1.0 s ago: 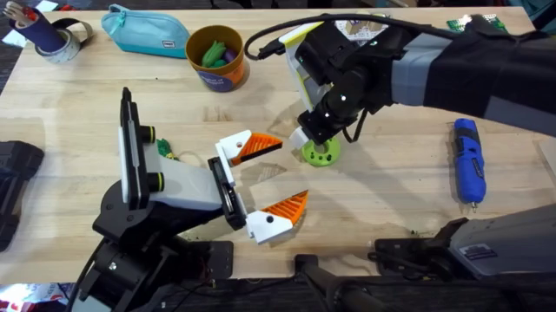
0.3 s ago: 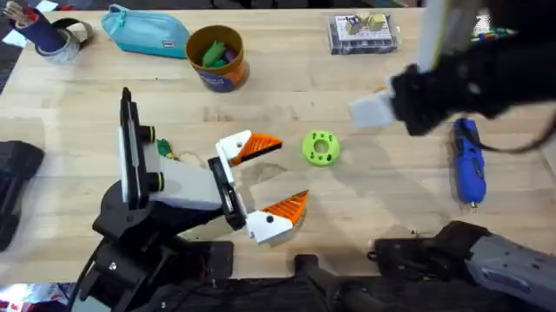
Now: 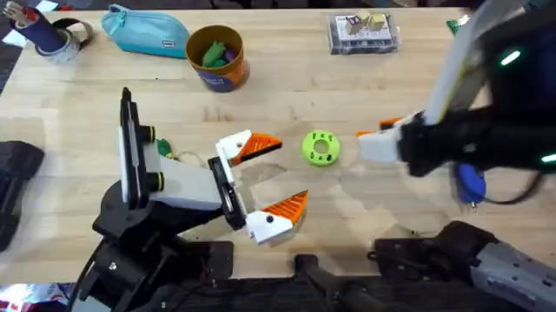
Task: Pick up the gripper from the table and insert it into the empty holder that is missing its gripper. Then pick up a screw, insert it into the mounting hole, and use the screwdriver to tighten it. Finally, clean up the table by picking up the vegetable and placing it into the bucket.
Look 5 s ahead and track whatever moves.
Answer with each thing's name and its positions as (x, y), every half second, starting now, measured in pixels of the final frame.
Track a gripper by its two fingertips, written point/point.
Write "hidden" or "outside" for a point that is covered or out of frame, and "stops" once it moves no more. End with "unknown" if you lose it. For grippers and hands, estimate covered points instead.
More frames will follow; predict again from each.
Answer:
robot's right gripper: (360, 138)/(379, 129) (326, 152)/(341, 144) (322, 160)/(334, 153) (326, 161)/(332, 158) (329, 159)/(329, 159) (330, 145)/(330, 145) (312, 104)/(312, 104) (250, 125)/(250, 125) (241, 134)/(241, 134) (243, 137)/(243, 137) (240, 141)/(240, 141)

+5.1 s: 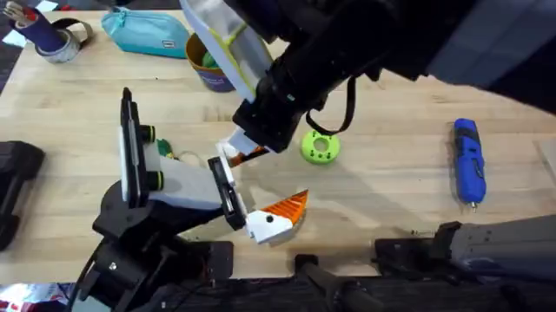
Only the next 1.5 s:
robot's right gripper: (240, 142)/(240, 142) (243, 144)/(243, 144) (231, 164)/(257, 122) (249, 131)/(279, 96)

